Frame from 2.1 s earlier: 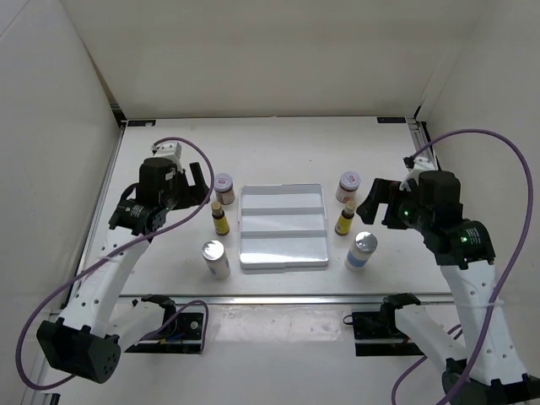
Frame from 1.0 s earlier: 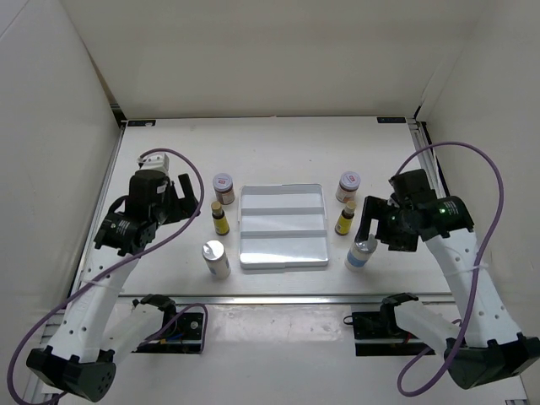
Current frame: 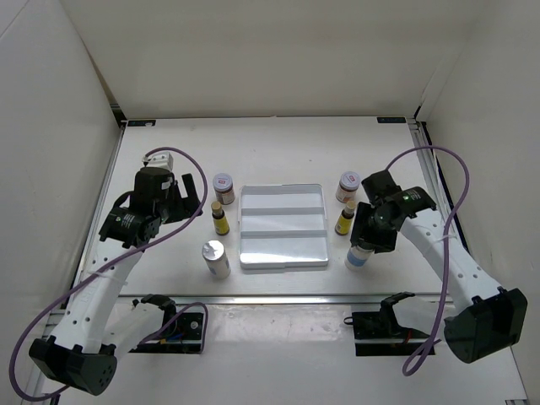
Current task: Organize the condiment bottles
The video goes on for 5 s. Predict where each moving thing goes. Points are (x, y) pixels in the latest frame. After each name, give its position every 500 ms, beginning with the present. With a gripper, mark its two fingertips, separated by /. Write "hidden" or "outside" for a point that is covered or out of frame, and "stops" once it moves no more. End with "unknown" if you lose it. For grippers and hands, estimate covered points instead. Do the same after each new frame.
silver-lidded shaker with blue label: (361, 251) (355, 229) (325, 233) (313, 240) stops
silver-lidded shaker with blue label: (216, 259) (216, 259) (216, 259) (216, 259) (216, 259) (216, 259) (221, 251) (238, 228) (255, 237) stops
robot's left gripper: (169, 209)/(199, 204) (170, 210)/(200, 204) (170, 210)/(200, 204) (173, 210)/(203, 205) (188, 228)/(215, 223) (202, 256)/(230, 253) (206, 257)/(227, 255) (226, 226)/(249, 227) (248, 233)/(270, 236) (244, 222)/(273, 227) (175, 195)/(207, 194)
robot's right gripper: (354, 244)/(374, 250) (350, 222)/(371, 226) (311, 231)/(331, 230) (301, 236)/(332, 233) (313, 216)/(346, 214) (316, 216)/(349, 214) (320, 216)/(354, 214) (328, 217)/(362, 215) (337, 219)/(372, 217) (343, 215)/(378, 216) (343, 206)/(362, 207)

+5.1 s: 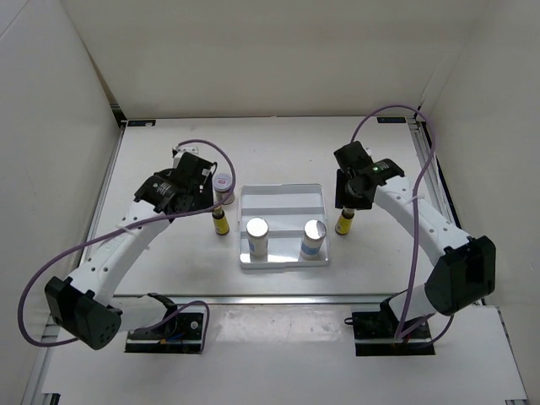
small yellow-label bottle: (345, 219) (344, 216) (328, 196) (317, 207) stops
small yellow-label bottle: (219, 219) (219, 219) (219, 219) (219, 219) (219, 219) (219, 219) (223, 208) (239, 199) (253, 204) (256, 209) (259, 210)
robot's left gripper: (170, 205)/(202, 204) (164, 206)/(195, 203) (168, 205)/(198, 203) (170, 205)/(200, 204) (182, 197)/(213, 197) (207, 203)/(230, 205) (215, 205)/(224, 206) (233, 171)/(243, 172) (248, 191)/(258, 192) (250, 194)/(259, 195) (237, 190)/(265, 194)
robot's right gripper: (342, 206)/(357, 207) (345, 204)/(355, 205) (331, 186)/(340, 185) (317, 198)/(325, 196) (310, 191)/(340, 188) (318, 185)/(349, 183) (322, 187)/(354, 185) (325, 190)/(357, 188) (333, 191)/(365, 190) (335, 195)/(367, 193) (341, 188)/(373, 189)

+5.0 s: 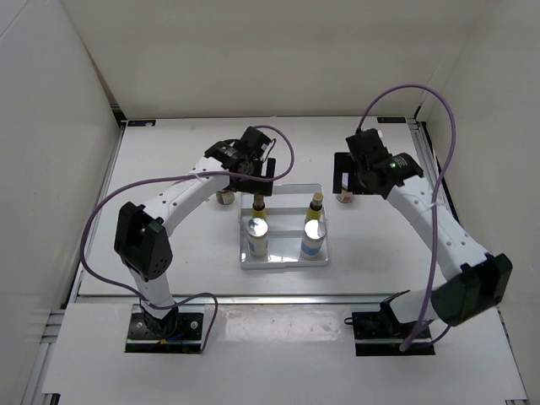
short white-lidded jar: (348, 187) (348, 187) (349, 185) (341, 177) (319, 174) (309, 186) (309, 188) stops
robot's left gripper: (237, 190)/(265, 194) (172, 176)/(203, 174) (167, 182)/(197, 178) (170, 183)/(200, 179) (171, 183)/(201, 180) (171, 183)/(201, 180) (173, 184)/(202, 181) (173, 184)/(203, 181) (196, 183)/(224, 182) (212, 193)/(234, 193) (229, 165)/(234, 165)
robot's right gripper: (341, 188)/(373, 189) (337, 177)/(366, 179) (342, 183)/(361, 186) (335, 164)/(355, 165) (308, 176)/(326, 173) (301, 183)/(319, 180) (302, 186)/(320, 183) (304, 193)/(321, 190) (305, 179)/(332, 175) (312, 160)/(342, 157) (318, 165)/(348, 161)

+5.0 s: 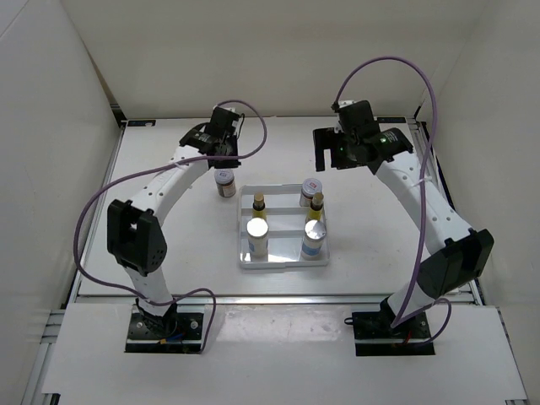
short white-lidded jar: (225, 182) (225, 182) (225, 182) (227, 181) (232, 177) (240, 173) (249, 172) (251, 173) (252, 178) (256, 186) (252, 192)
robot's left gripper: (229, 165)/(234, 165) (220, 171)/(247, 172) (210, 176)/(233, 174) (215, 177)/(234, 175) (224, 173)/(243, 173) (230, 173)/(249, 173) (241, 175)/(260, 176) (239, 171)/(258, 173) (240, 171)/(260, 172) (244, 184)/(264, 186) (238, 185)/(264, 188)
robot's right gripper: (318, 165)/(348, 161) (319, 168)/(349, 164) (319, 170)/(349, 167) (319, 171)/(349, 167) (304, 198)/(333, 193) (307, 185)/(338, 180) (310, 182)/(342, 177) (310, 181)/(342, 176) (311, 181)/(343, 176) (312, 183)/(344, 178) (316, 184)/(348, 179)

